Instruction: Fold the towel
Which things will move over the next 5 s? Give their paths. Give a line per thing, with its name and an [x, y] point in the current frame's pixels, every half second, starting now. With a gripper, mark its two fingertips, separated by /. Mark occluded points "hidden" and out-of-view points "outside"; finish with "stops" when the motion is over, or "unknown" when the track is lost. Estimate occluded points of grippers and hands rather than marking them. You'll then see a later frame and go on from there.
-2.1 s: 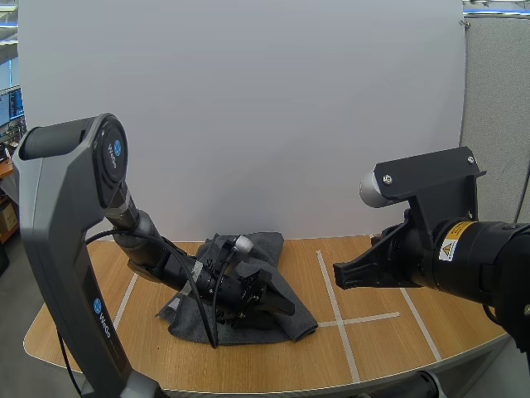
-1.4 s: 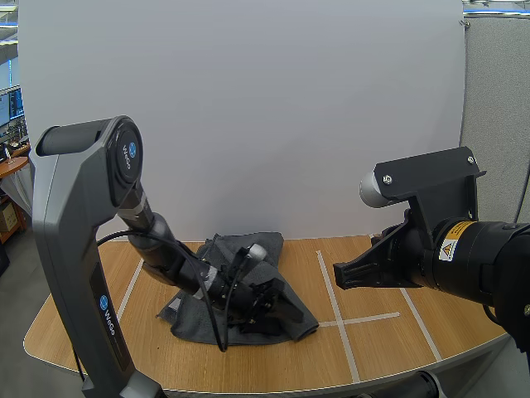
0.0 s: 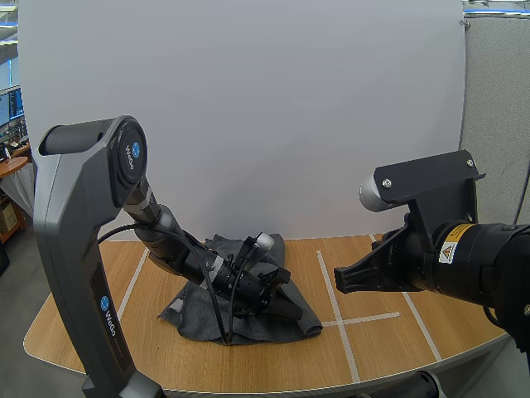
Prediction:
dark gray towel: [243, 295] [238, 294] [234, 292] [229, 291] [220, 292] stops
left gripper: [301, 313]/[296, 318] [267, 310]/[264, 315] [236, 305]/[233, 310] [206, 297]/[203, 303] [171, 298]/[167, 304] [163, 303]/[160, 309] [163, 293]/[159, 298] [167, 282]/[162, 288] [158, 252]/[154, 258] [162, 241]/[158, 248] [178, 249]/[174, 257]
right gripper: [335, 269]/[339, 291] [335, 270]/[339, 291] [333, 270]/[337, 292] [329, 270]/[333, 292] [328, 270]/[332, 292] [324, 272]/[328, 294] [324, 272]/[328, 294] [326, 272]/[330, 294] [325, 270]/[329, 291] [314, 257]/[319, 275] [286, 238]/[291, 250]

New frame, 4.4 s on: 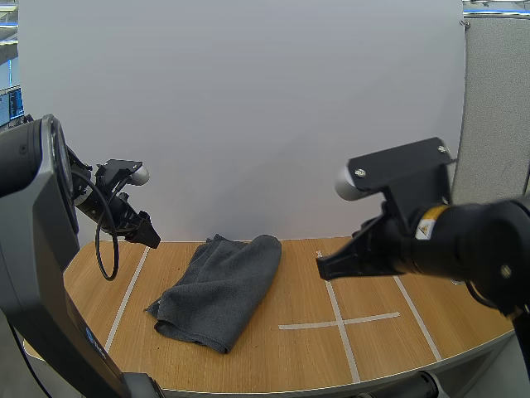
dark gray towel: [217, 293] [217, 293] [217, 293] [217, 293] [217, 293] [217, 294] [219, 290] [247, 290] [249, 291] stops
left gripper: [160, 240]/[156, 247] [174, 247]/[170, 254] [192, 262]/[187, 270] [193, 284]/[189, 291] [195, 306]/[191, 313] [189, 319]/[184, 327] [177, 316]/[171, 322] [177, 294]/[172, 299] [184, 286]/[180, 292] [199, 281]/[195, 287] [221, 302]/[217, 309]
right gripper: [316, 260]/[321, 279] [296, 244]/[301, 257] [257, 221]/[260, 230] [253, 229]/[257, 238] [250, 238]/[253, 245] [253, 252]/[256, 259] [265, 257]/[268, 264] [304, 277]/[308, 284] [300, 271]/[304, 279] [291, 256]/[295, 263] [271, 242]/[275, 249]

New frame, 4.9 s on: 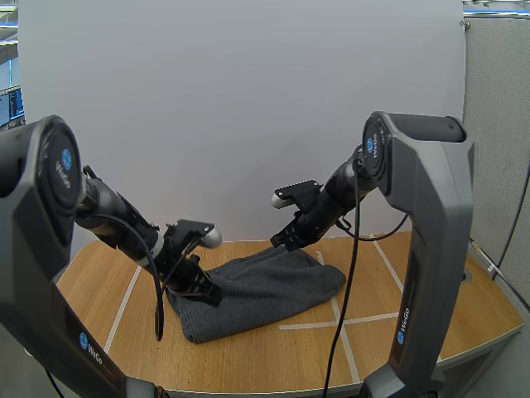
dark gray towel: [251, 292] [252, 291] [254, 290] [252, 291] [247, 293] [241, 296] [238, 299] [239, 302] [233, 302] stops
left gripper: [221, 299]/[217, 306] [220, 315]/[216, 321] [221, 318]/[217, 325] [217, 320]/[212, 327] [207, 322]/[203, 329] [197, 324]/[193, 330] [188, 324]/[184, 330] [181, 318]/[177, 324] [169, 308]/[165, 314] [169, 295]/[164, 301] [171, 311]/[166, 317]
right gripper: [271, 240]/[274, 246] [274, 251]/[277, 258] [276, 241]/[279, 248] [289, 223]/[292, 229] [287, 238]/[291, 245] [281, 262]/[285, 269] [279, 285]/[283, 292] [293, 300]/[298, 308] [295, 300]/[300, 309] [267, 273]/[271, 280] [267, 275]/[272, 282]

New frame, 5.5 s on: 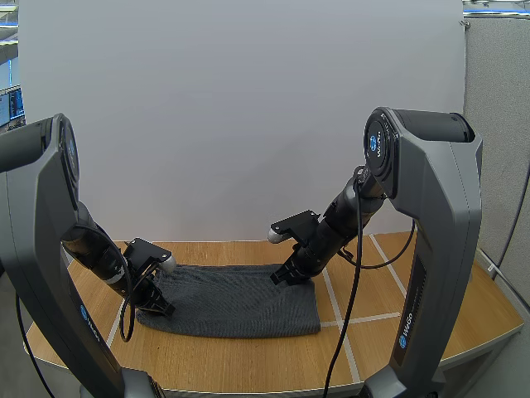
left gripper: [172, 311]/[167, 317] [174, 310]/[169, 315] [173, 311]/[168, 317] [174, 292]/[169, 298] [177, 284]/[171, 292] [177, 284]/[171, 292] [177, 284]/[171, 291] [177, 284]/[171, 291] [177, 284]/[171, 291] [179, 294]/[173, 301] [182, 306]/[177, 312]
right gripper: [271, 277]/[275, 284] [274, 266]/[278, 273] [284, 238]/[288, 246] [289, 247]/[298, 262] [290, 263]/[295, 282] [289, 264]/[300, 279] [289, 254]/[300, 267] [287, 252]/[298, 264] [283, 246]/[288, 261] [275, 239]/[284, 257] [268, 255]/[282, 271]

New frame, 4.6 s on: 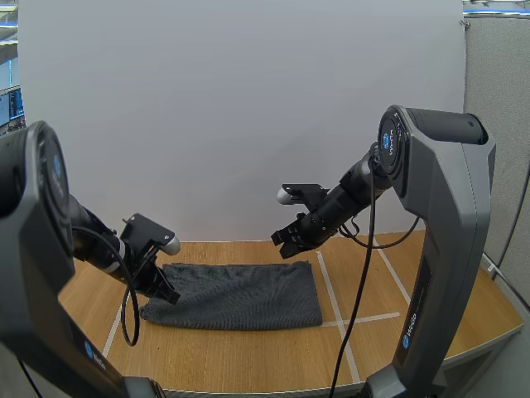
left gripper: [179, 297]/[174, 303] [182, 308]/[177, 314] [181, 309]/[176, 315] [182, 303]/[177, 309] [184, 271]/[178, 278] [187, 255]/[180, 265] [191, 248]/[183, 259] [197, 250]/[186, 263] [202, 253]/[189, 268] [208, 255]/[192, 271] [212, 253]/[196, 270]
right gripper: [272, 239]/[283, 256] [267, 260]/[282, 275] [280, 260]/[286, 265] [298, 229]/[310, 246] [304, 258]/[312, 283] [303, 270]/[305, 296] [300, 274]/[298, 298] [299, 273]/[295, 297] [298, 272]/[292, 295] stops

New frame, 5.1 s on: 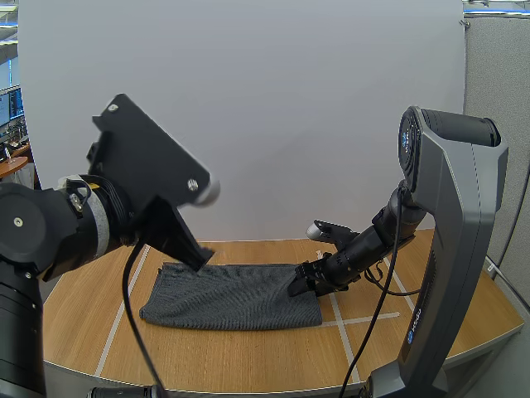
dark gray towel: [235, 297] [235, 297] [235, 297] [235, 296] [232, 295] [229, 293] [221, 284] [195, 288] [174, 290] [168, 291] [167, 292]
left gripper: [213, 253]/[197, 270] [206, 236]/[202, 256] [197, 247]/[194, 264] [196, 243]/[192, 261] [193, 232]/[190, 250] [190, 222]/[187, 240] [172, 147]/[170, 168] [165, 160]/[162, 181] [160, 168]/[157, 189] [155, 172]/[152, 193] [148, 177]/[144, 198]
right gripper: [296, 272]/[290, 294] [297, 273]/[293, 296] [299, 270]/[297, 292] [289, 267]/[284, 287] [278, 264]/[277, 284] [266, 262]/[270, 280] [258, 240]/[260, 254] [205, 249]/[210, 262] [166, 254]/[175, 268] [166, 246]/[171, 263] [184, 231]/[183, 253]

